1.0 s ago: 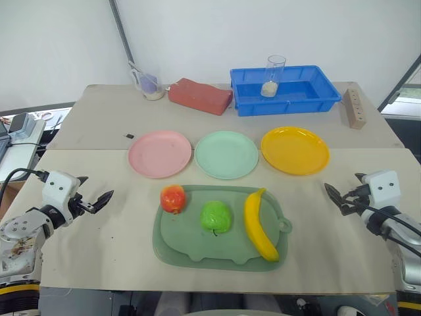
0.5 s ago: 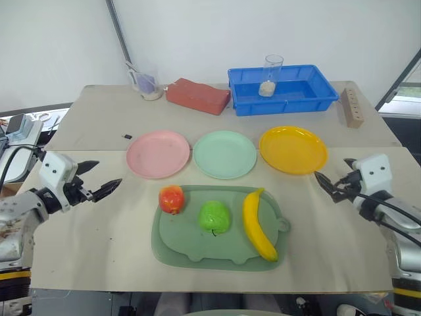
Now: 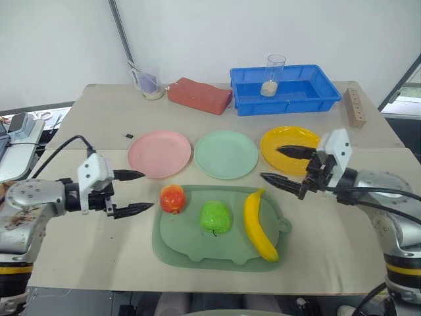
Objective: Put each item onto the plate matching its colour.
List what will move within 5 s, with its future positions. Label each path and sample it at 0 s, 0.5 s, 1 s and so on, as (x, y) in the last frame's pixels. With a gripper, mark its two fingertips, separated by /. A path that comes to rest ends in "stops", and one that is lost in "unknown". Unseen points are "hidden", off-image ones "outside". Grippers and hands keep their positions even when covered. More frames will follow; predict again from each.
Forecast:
red-yellow pomegranate: (172, 199) (172, 199) (174, 198) (167, 163) (158, 155) (151, 151) (151, 151) (151, 151) (151, 151) hidden hidden
green apple: (215, 217) (215, 217) (215, 217) (215, 217) (215, 217) (215, 217) (215, 217) (216, 217) (220, 209) (217, 163) (223, 145)
left gripper: (155, 204)/(145, 174) (175, 209)/(169, 181) (182, 211)/(172, 185) (178, 174)/(167, 156) (170, 161)/(158, 146) (167, 155)/(149, 140) (190, 185)/(183, 155) (213, 227)/(216, 195) (221, 224)/(222, 193) (222, 174)/(214, 149) (232, 149)/(218, 129)
right gripper: (260, 174)/(276, 149) (237, 191)/(245, 157) (236, 191)/(243, 155) (233, 185)/(242, 151) (219, 166)/(234, 136) (219, 162)/(236, 134) (248, 190)/(260, 159) (256, 214)/(265, 180) (257, 216)/(268, 182) (252, 185)/(270, 156) (248, 165)/(271, 142)

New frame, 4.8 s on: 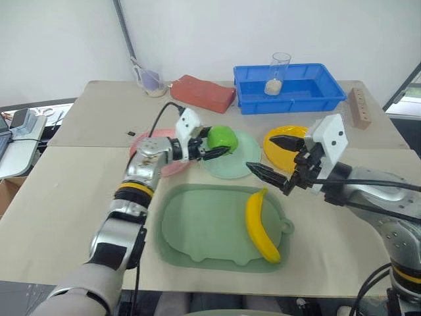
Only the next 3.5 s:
green apple: (222, 140) (224, 152) (218, 158) (230, 151) (228, 152) stops
yellow banana: (257, 226) (257, 226) (257, 226) (257, 226) (259, 218) (263, 203) (298, 138) (297, 144)
left gripper: (231, 148)/(216, 128) (234, 150)/(220, 129) (212, 178)/(210, 147) (206, 230)/(218, 193) (206, 231)/(218, 193) (211, 223)/(220, 184) (244, 167)/(236, 133) (242, 171)/(234, 139)
right gripper: (246, 163)/(269, 139) (250, 168)/(274, 146) (255, 198)/(274, 177) (245, 229)/(262, 211) (252, 225)/(266, 211) (262, 213)/(272, 202) (289, 147)/(305, 130) (288, 142)/(307, 118)

